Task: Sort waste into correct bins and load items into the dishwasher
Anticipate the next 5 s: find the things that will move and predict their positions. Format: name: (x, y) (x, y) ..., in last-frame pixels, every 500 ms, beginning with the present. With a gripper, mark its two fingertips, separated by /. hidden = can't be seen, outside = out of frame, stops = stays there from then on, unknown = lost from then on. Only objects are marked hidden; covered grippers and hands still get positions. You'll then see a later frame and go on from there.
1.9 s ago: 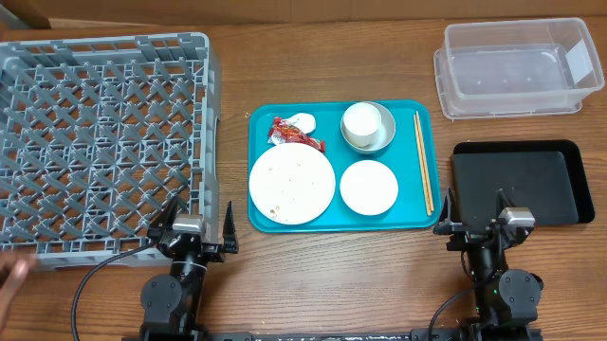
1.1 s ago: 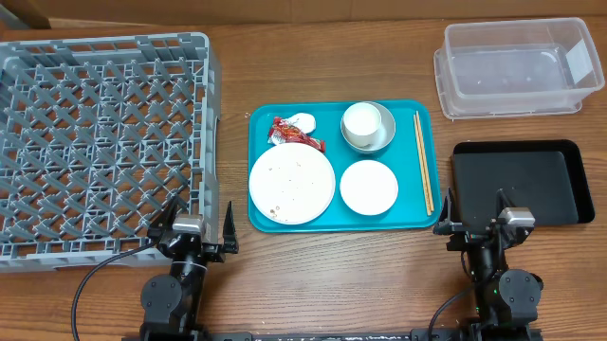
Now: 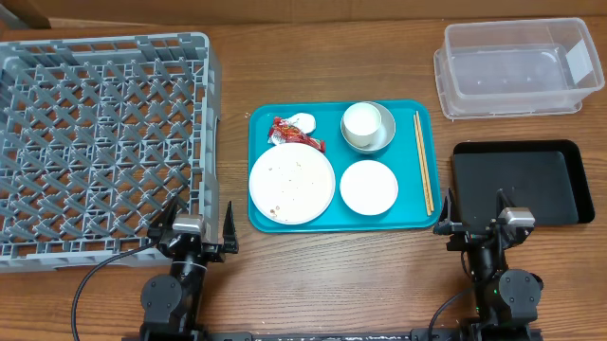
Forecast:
robot's left gripper: (177, 199)/(228, 202) (177, 199)/(228, 202) (177, 198)/(228, 202) (177, 198)/(228, 202) (221, 193)/(266, 231) (231, 208)/(271, 265) (265, 170)/(292, 193) (276, 186)/(316, 194) (261, 154)/(313, 162) (264, 153)/(315, 159) (281, 160)/(331, 165)

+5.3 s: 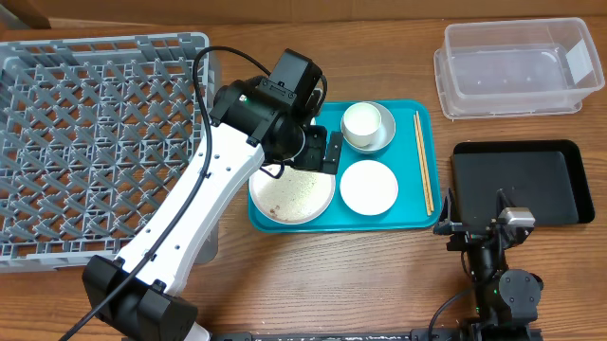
robot's left gripper: (285, 158)/(335, 162) (281, 156)/(331, 160) (182, 146)/(233, 134) (124, 169)/(171, 143) (87, 179)/(133, 147) stops
robot's right gripper: (448, 190)/(498, 191) (448, 190)/(498, 191) (448, 190)/(498, 191) (435, 194)/(478, 180) (457, 230)/(455, 193) (430, 118)/(468, 106) (276, 122)/(318, 99) (267, 146)/(295, 127) (267, 138)/(297, 112) (282, 137)/(290, 130) (297, 95)/(297, 95)

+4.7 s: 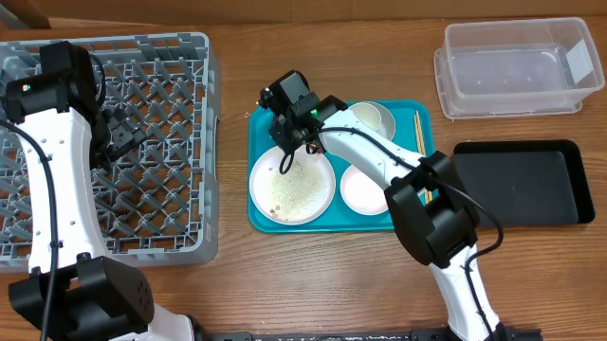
red snack wrapper: (294, 135) hidden (512, 56) (483, 67) stops
robot's right gripper: (286, 131)/(286, 130) (334, 56)/(334, 56) (526, 14)/(527, 14) outside/(534, 33) outside (291, 103)/(333, 81) (272, 118)/(307, 97) (285, 126)/(315, 110) (307, 124)/(309, 123) (387, 12)/(388, 12) (495, 33)/(536, 58)

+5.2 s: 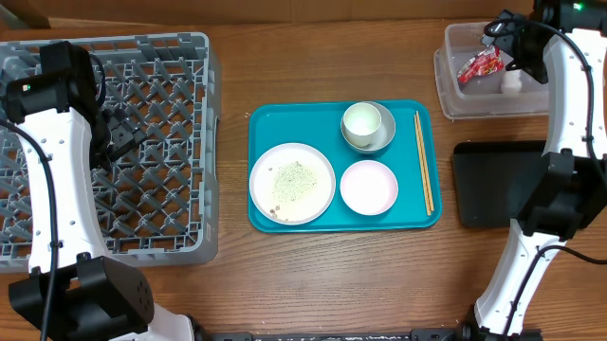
white cup: (362, 123) (362, 123) (362, 123) (362, 123) (362, 123) (362, 123) (362, 123) hidden hidden hidden (250, 75)
robot's left gripper: (84, 181)/(129, 148) (84, 181)/(129, 148) (84, 181)/(129, 148) (73, 168)/(118, 136) (169, 154)/(200, 115) (330, 147)/(375, 154) (349, 114)/(384, 129) (367, 127)/(384, 137) (375, 133)/(376, 133) (379, 108)/(379, 109) (218, 57)/(219, 57)
robot's right gripper: (490, 44)/(530, 69) (416, 45)/(457, 54) (355, 89)/(405, 90) (539, 71)/(587, 105) (582, 80)/outside stops

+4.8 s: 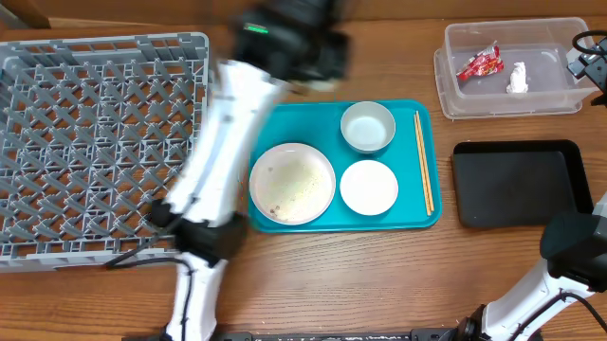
white cup: (321, 74) (171, 82) (139, 108) (135, 106) (142, 108) (160, 108) (156, 111) (150, 118) (149, 125) (149, 128) (149, 130)
robot's left gripper: (311, 58)/(311, 58) (165, 71)/(165, 71) (115, 102)/(115, 102) (121, 103)/(121, 103) (126, 107)/(126, 107) (153, 99)/(153, 99) (137, 107)/(137, 107) (131, 127)/(126, 108) (85, 110)/(92, 91) (161, 90)/(161, 90) (139, 112)/(139, 112)

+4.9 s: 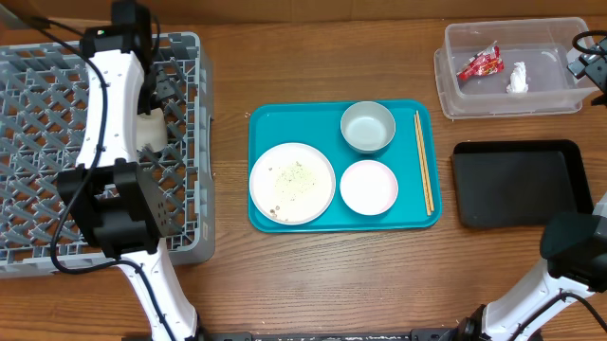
robot's left gripper: (144, 110)/(144, 110) (131, 130)/(131, 130) (147, 111)/(155, 106) (188, 129)/(226, 121) (192, 139)/(222, 132) (198, 146)/(216, 144) (203, 149)/(205, 149) (206, 151)/(207, 151) (202, 155)/(213, 155) (190, 138)/(231, 139) (235, 97)/(270, 93)

